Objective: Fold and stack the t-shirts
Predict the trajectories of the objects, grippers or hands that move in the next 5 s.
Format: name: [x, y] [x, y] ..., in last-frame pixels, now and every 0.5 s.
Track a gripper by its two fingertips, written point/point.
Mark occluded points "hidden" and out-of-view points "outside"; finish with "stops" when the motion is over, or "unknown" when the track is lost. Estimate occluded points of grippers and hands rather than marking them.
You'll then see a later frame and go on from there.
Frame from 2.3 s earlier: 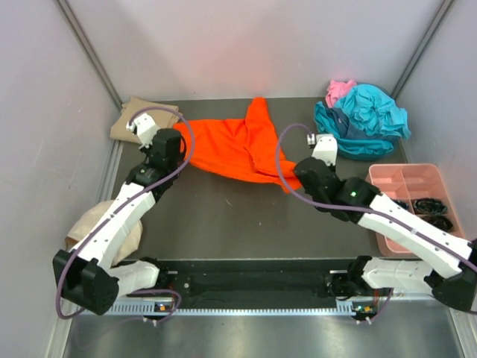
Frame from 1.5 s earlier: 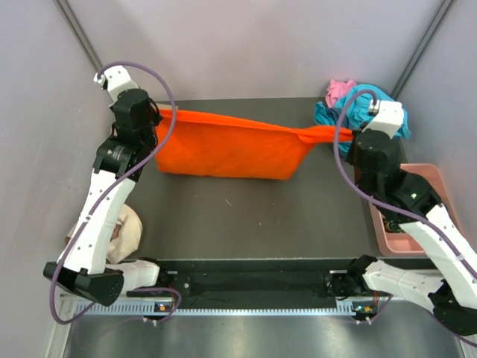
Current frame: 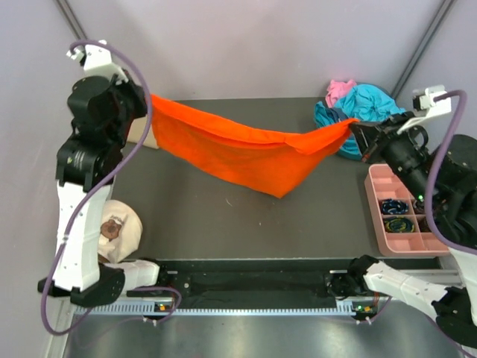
orange t-shirt: [246, 151] [256, 152] [262, 155] [271, 155] [271, 161] [255, 166] [253, 125] [252, 103] [239, 158] [240, 166] [241, 169]
robot's left gripper: [141, 89]/[141, 89] [133, 92]/[133, 92] [121, 97]/[121, 97] [151, 108]/[151, 108] [95, 110]/[95, 110] [138, 81]/[138, 81] [154, 44]/[154, 44] [152, 107]/[152, 107] [168, 199]/[168, 199] [163, 202]/[163, 202] [162, 204]/[162, 204]
robot's right gripper: [351, 120]/[351, 120] [392, 66]/[392, 66] [389, 79]/[389, 79] [350, 94]/[350, 94] [424, 112]/[424, 112] [356, 73]/[356, 73] [320, 17]/[320, 17] [317, 104]/[317, 104] [299, 204]/[299, 204] [304, 212]/[304, 212] [311, 224]/[311, 224]

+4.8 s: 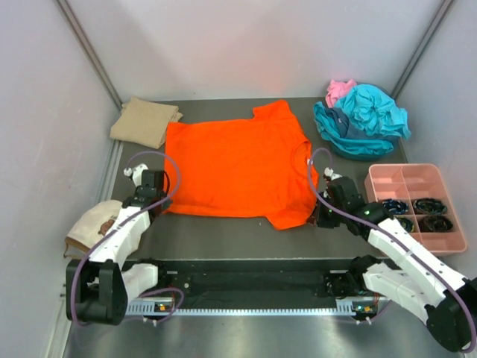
robot's left gripper: [162, 204]/[162, 204] [156, 209]/[167, 200] [145, 192]/[163, 173] [154, 189]/[173, 173] [156, 196]/[175, 180] [156, 196]/[175, 181] [155, 197]/[175, 181] [156, 198]/[174, 181] [156, 199]/[174, 182] stops
robot's right gripper: [308, 221]/[308, 221] [309, 225]/[320, 227] [311, 209]/[326, 213] [311, 196]/[324, 200] [309, 206]/[320, 211] [308, 206]/[316, 210] [308, 207]/[324, 214] [306, 232]/[322, 238] [296, 237]/[310, 242] [292, 235]/[303, 238] [296, 241]/[306, 245]

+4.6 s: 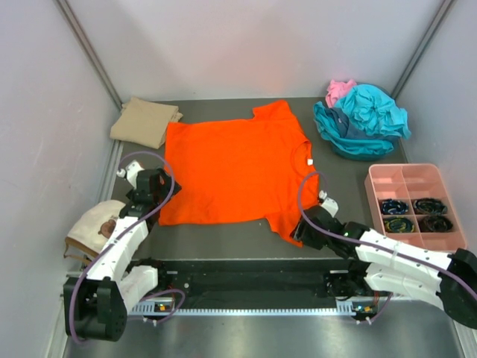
robot's left gripper: [156, 200]/[174, 184] [156, 203]/[175, 186] [156, 203]/[175, 186] [151, 207]/[170, 190] [160, 232]/[177, 214] [158, 234]/[170, 219] [158, 229]/[164, 222] [158, 227]/[164, 220] [162, 222]/[162, 222] [160, 206]/[160, 206] [163, 200]/[163, 200]
robot's right gripper: [292, 236]/[302, 239] [297, 242]/[306, 245] [295, 241]/[301, 243] [299, 243]/[299, 243] [296, 240]/[296, 240] [294, 239]/[294, 239] [293, 238]/[293, 238] [293, 238]/[293, 238] [293, 238]/[293, 238] [308, 224]/[308, 224] [309, 200]/[309, 200]

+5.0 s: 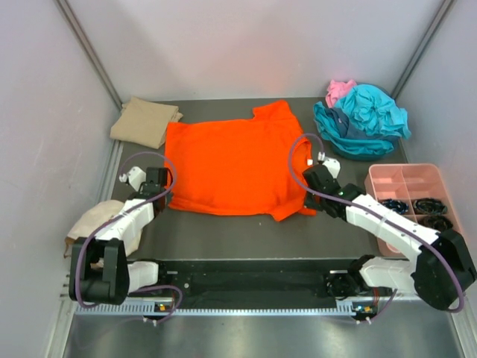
orange t-shirt: [240, 165] [240, 158] [239, 155] stops
robot's left gripper: [163, 200]/[163, 200] [165, 185]/[165, 185] [165, 177]/[165, 177] [159, 174]/[159, 174] [161, 171]/[161, 171] [163, 169]/[163, 169] [157, 171]/[168, 154] [148, 156]/[161, 136] [162, 183]/[178, 166] [166, 188]/[182, 172] [165, 187]/[181, 170]
robot's right gripper: [309, 200]/[309, 200] [307, 177]/[307, 177] [305, 169]/[305, 169] [303, 161]/[303, 161] [302, 160]/[302, 160] [299, 156]/[299, 156] [293, 140]/[307, 143] [293, 139]/[311, 143] [301, 175]/[319, 178] [302, 184]/[320, 187] [302, 187]/[313, 189]

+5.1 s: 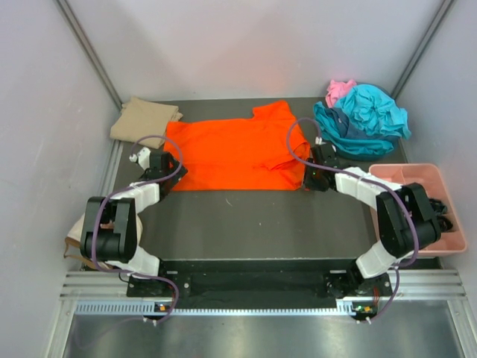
orange t-shirt: [238, 152] [240, 153] [241, 154] [243, 155] [244, 156] [244, 157] [245, 158] [245, 168] [244, 179] [243, 185] [244, 190]
robot's left gripper: [165, 187]/[181, 170] [164, 186]/[180, 169] [163, 190]/[179, 173] [161, 197]/[174, 183] [163, 195]/[170, 188] [164, 190]/[168, 185] [167, 187]/[167, 187] [171, 204]/[171, 204] [158, 222]/[158, 222] [157, 230]/[157, 230] [157, 230]/[157, 230]
robot's right gripper: [303, 185]/[310, 187] [308, 188]/[308, 188] [316, 190]/[316, 190] [317, 195]/[317, 195] [317, 195]/[317, 195] [317, 196]/[317, 196] [316, 196]/[316, 196] [319, 208]/[319, 208] [319, 211]/[319, 211] [321, 217]/[321, 217] [324, 229]/[324, 229]

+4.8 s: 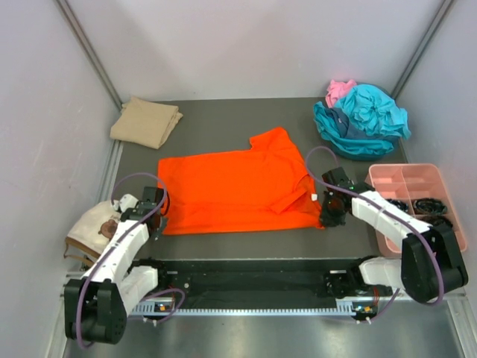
robot's left gripper: [157, 230]/[157, 230] [152, 236]/[160, 225] [142, 222]/[156, 199] [144, 212]/[158, 191] [152, 208]/[167, 188] [152, 206]/[168, 186] [155, 208]/[171, 188] stops
robot's right gripper: [323, 224]/[323, 224] [324, 227]/[327, 228] [322, 201]/[343, 210] [323, 195]/[344, 203] [284, 204]/[304, 207] [271, 203]/[291, 205] [271, 209]/[291, 211] [273, 211]/[293, 213] [271, 213]/[292, 214] [263, 200]/[283, 200] [256, 187]/[276, 188]

